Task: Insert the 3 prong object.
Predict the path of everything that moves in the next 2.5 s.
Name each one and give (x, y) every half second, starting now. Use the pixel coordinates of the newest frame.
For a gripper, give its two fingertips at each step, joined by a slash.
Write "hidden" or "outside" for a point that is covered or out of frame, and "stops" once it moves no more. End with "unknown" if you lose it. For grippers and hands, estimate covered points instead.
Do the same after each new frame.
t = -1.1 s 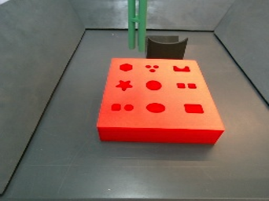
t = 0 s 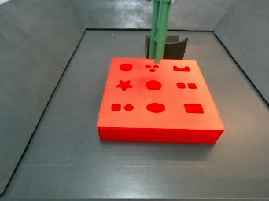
green three-prong peg: (160, 21) (161, 26) (160, 29) (159, 34) (152, 37) (155, 50)
robot gripper: (151, 0)/(173, 4) (154, 7)/(174, 13) (152, 10)/(172, 16) (152, 16)/(171, 21) (143, 20)/(163, 26) (147, 37)/(165, 42)

